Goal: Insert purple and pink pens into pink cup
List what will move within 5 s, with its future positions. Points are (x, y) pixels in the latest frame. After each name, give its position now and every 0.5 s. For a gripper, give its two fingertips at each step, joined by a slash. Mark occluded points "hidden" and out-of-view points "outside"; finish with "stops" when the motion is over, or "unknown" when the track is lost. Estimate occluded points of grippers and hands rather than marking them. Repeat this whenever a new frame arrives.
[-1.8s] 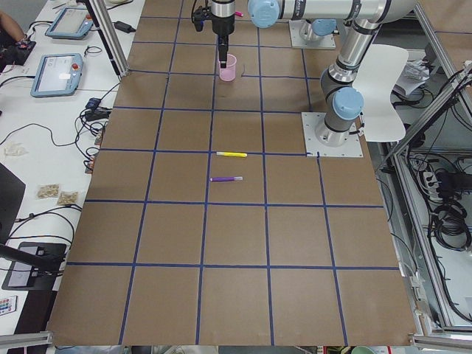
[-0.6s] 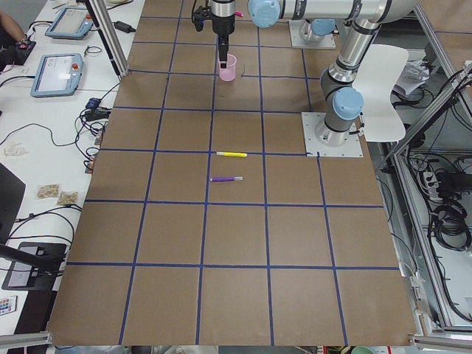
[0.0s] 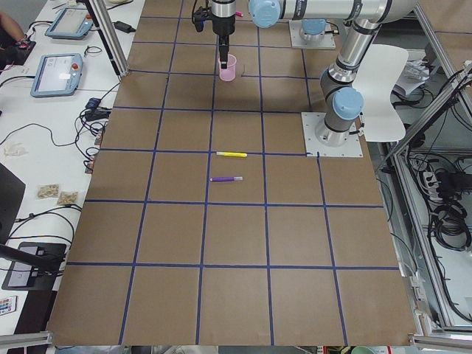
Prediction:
robot's left gripper: (224, 69)/(225, 55) (222, 81)/(221, 66) (225, 116)/(219, 99) (227, 149)/(221, 131) (224, 166)/(219, 148) (220, 177)/(216, 159) (219, 185)/(215, 167) (219, 187)/(216, 171) (219, 187)/(216, 174) (219, 186)/(217, 176) (218, 183)/(218, 180)
robot's right gripper: outside (234, 4)/outside (236, 11)/(240, 1) (237, 16)/(241, 7) (238, 19)/(242, 10) (239, 19)/(242, 12) (239, 19)/(242, 13) (239, 19)/(242, 13) (240, 19)/(242, 14) (241, 14)/(242, 12) (241, 6)/(242, 4)

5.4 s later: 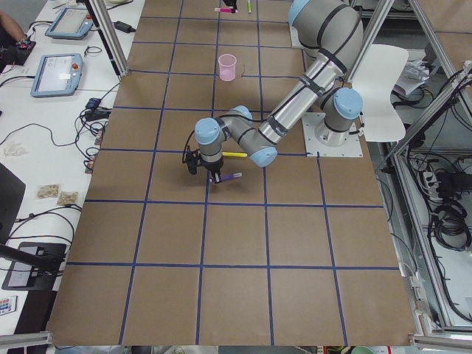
purple pen: (226, 178) (223, 169) (219, 159) (215, 148) (210, 137) (207, 129) (205, 126) (203, 121) (200, 94) (197, 67) (201, 51)
pink pen: (226, 10) (224, 29) (222, 46) hidden hidden hidden hidden hidden hidden (228, 66) (228, 66)
robot's left gripper: (218, 182)/(217, 179) (216, 176)/(215, 173) (210, 161)/(209, 158) (201, 140)/(200, 137) (199, 134)/(199, 131) (199, 132)/(198, 129) (198, 131)/(197, 128) (192, 123)/(192, 120) (186, 96)/(185, 93) (186, 65)/(185, 62) (196, 51)/(196, 48)
robot's right gripper: (234, 15)/(236, 14) (230, 36)/(233, 35) (226, 49)/(229, 49) (228, 55)/(231, 55) (233, 58)/(236, 57) (236, 60)/(239, 59) (229, 57)/(240, 53) (221, 36)/(233, 30) (219, 10)/(225, 0) outside outside

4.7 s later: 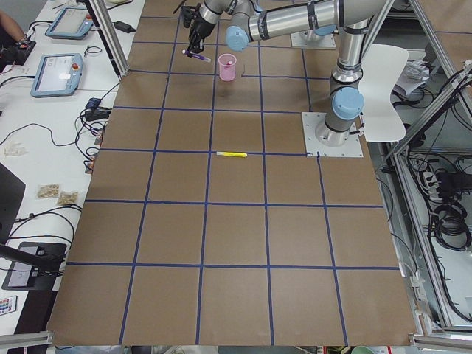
purple pen: (196, 56) (205, 48) (212, 51) (219, 54) (224, 57) (226, 60) stops
robot's left gripper: (189, 57)/(189, 54) (199, 49)/(198, 46) (206, 51)/(205, 49) (215, 58)/(213, 55) (217, 58)/(216, 56) (218, 60)/(217, 58) (219, 62)/(215, 54) (219, 58)/(213, 46) (209, 56)/(206, 45) (210, 63)/(209, 49) (218, 67)/(218, 52)

